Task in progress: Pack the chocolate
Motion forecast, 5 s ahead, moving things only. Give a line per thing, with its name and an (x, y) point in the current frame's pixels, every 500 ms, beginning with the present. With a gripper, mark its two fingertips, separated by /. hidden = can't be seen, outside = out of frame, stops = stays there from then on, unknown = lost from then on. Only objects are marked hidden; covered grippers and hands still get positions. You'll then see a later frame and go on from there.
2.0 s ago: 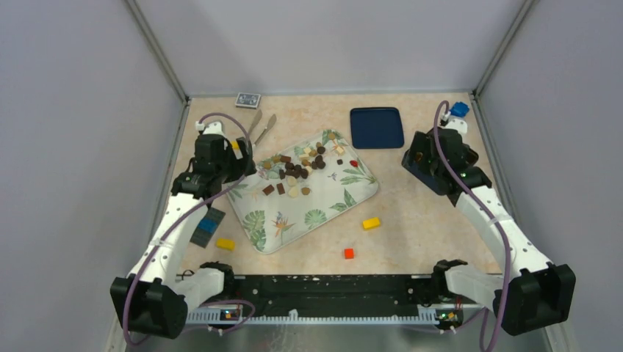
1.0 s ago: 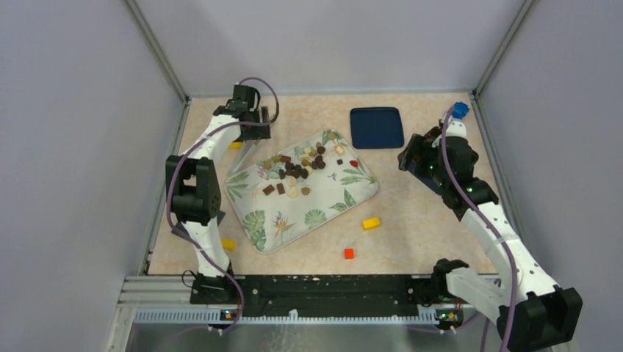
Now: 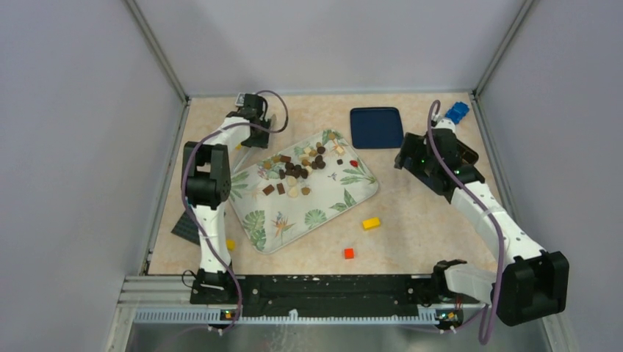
metal tongs: (251, 140) (251, 130) (276, 133) (330, 151) (385, 192) (406, 212) (409, 211) (409, 211) (409, 211) (406, 210) (404, 209)
robot's left gripper: (252, 147)/(264, 148) (253, 139)/(253, 139) (253, 114)/(253, 114) (335, 135)/(335, 135) (396, 193)/(396, 193) (408, 207)/(408, 207) (407, 206)/(431, 206) (342, 163)/(366, 158) (285, 149)/(311, 142) (287, 154)/(313, 150) (285, 157)/(312, 153)
robot's right gripper: (397, 158)/(424, 165) (396, 161)/(421, 168) (396, 161)/(422, 169) (421, 148)/(449, 157) (456, 152)/(487, 165) (453, 159)/(484, 172) (448, 166)/(479, 177) (427, 180)/(455, 190) (401, 205)/(424, 218) (394, 209)/(414, 216) (394, 211)/(409, 214)

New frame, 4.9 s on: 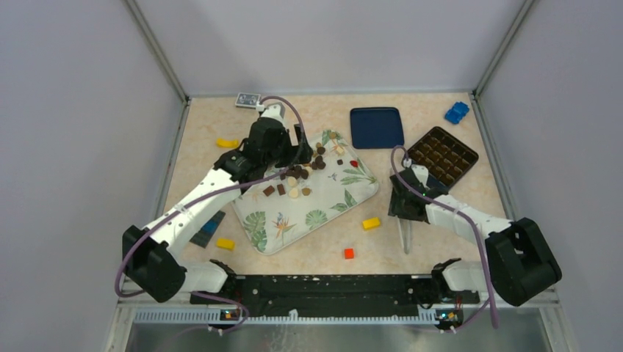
metal tongs: (405, 209) (402, 206) (399, 199) (380, 192) (377, 185) (374, 183) stops
robot's left gripper: (285, 155)/(312, 151) (286, 162)/(313, 158) (285, 168)/(311, 165) (264, 168)/(292, 163) (261, 171)/(289, 165) (260, 171)/(287, 165) stops
robot's right gripper: (395, 211)/(410, 214) (390, 208)/(405, 210) (398, 205)/(399, 205) (374, 194)/(378, 193) (372, 191)/(380, 188) (370, 192)/(379, 188) (367, 193)/(378, 189) (365, 192)/(376, 188) (364, 190)/(372, 187) stops

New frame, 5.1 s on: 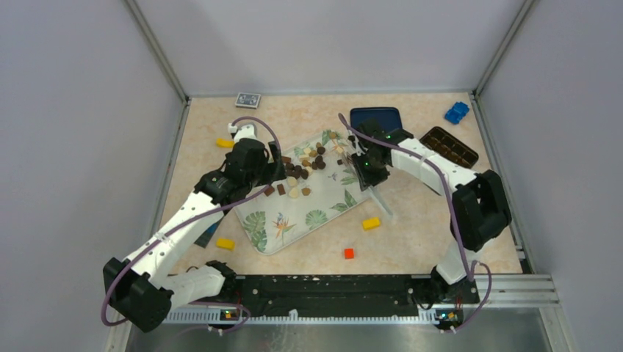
metal tongs: (371, 186) (398, 172) (422, 179) (424, 179) (424, 180) (416, 175) (373, 176) (354, 191) (349, 191) stops
red chocolate: (351, 159) (386, 142) (416, 151) (418, 155) (417, 157) (413, 158) hidden hidden (413, 158) hidden hidden
robot's right gripper: (364, 188)/(370, 186) (403, 173)/(410, 173) (418, 179)/(425, 180) (419, 181)/(426, 182) (418, 181)/(426, 182) (418, 172)/(425, 173) (367, 184)/(372, 183) (351, 198)/(357, 195) (346, 197)/(354, 192) (340, 195)/(349, 190) (340, 192)/(348, 188)

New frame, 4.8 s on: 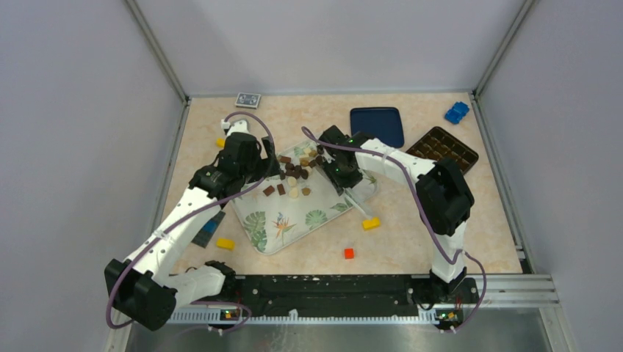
metal tongs: (345, 190) (349, 187) (389, 177) (419, 177) (427, 174) (426, 173) (423, 164) (371, 175) (336, 202) stops
dark round chocolate: (321, 165) (325, 163) (373, 146) (413, 148) (424, 149) hidden (421, 152) hidden (421, 152) stops
robot's left gripper: (250, 172)/(278, 164) (249, 171)/(277, 163) (250, 171)/(277, 163) (251, 170)/(279, 163) (252, 170)/(279, 163) (251, 169)/(278, 163) (250, 169)/(278, 162) (247, 169)/(274, 162) (240, 170)/(268, 161) (234, 168)/(261, 157) (235, 168)/(262, 158)
robot's right gripper: (340, 193)/(349, 188) (342, 191)/(350, 186) (382, 182)/(391, 180) (424, 177)/(434, 179) (421, 175)/(430, 177) (420, 175)/(430, 177) (424, 166)/(430, 167) (365, 180)/(370, 179) (330, 212)/(339, 206) (328, 212)/(337, 204) (332, 206)/(337, 202)

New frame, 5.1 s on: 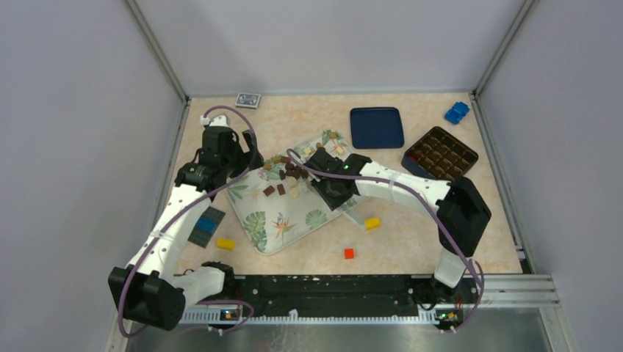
metal tongs: (334, 204) (386, 175) (437, 162) (436, 161) (436, 158) (424, 152) (354, 169) (354, 167) (354, 165) (367, 158) (407, 141)
caramel-coloured chocolate: (309, 184) (370, 148) (434, 136) (433, 140) (430, 143) stops
cream square chocolate: (339, 150) (339, 150) (339, 150) (339, 150) (339, 150) (339, 150) (339, 150) (339, 150) hidden hidden (397, 117)
robot's right gripper: (332, 205)/(338, 201) (385, 175)/(392, 174) (435, 161)/(443, 163) (432, 161)/(439, 163) (430, 160)/(439, 162) (428, 144)/(432, 145) (349, 177)/(352, 176) (349, 169)/(355, 166) (352, 168)/(360, 165) (351, 168)/(358, 165) (424, 137)/(431, 138)

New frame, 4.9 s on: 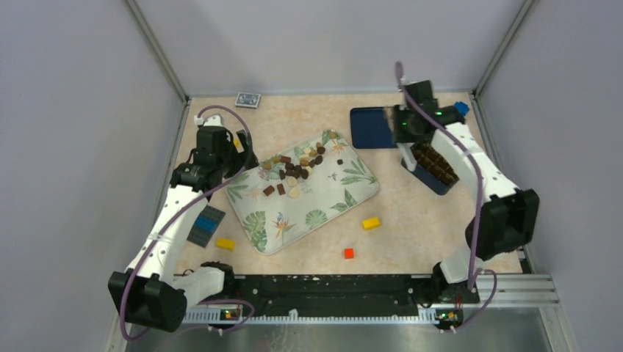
metal tongs: (400, 139) (425, 145) (443, 148) (433, 148) (393, 152) (355, 172) (338, 184) (334, 186) (331, 187) (330, 185) (329, 181)
cream square chocolate: (389, 114) (418, 125) (438, 135) (435, 139) hidden (435, 139) stops
robot's right gripper: (394, 139)/(402, 139) (441, 147)/(448, 149) (438, 148)/(445, 150) (438, 147)/(446, 149) (412, 141)/(416, 142) (347, 180)/(351, 178) (332, 189)/(339, 185) (330, 190)/(338, 185) (326, 190)/(335, 185) (322, 188)/(333, 182) (324, 184)/(330, 181)

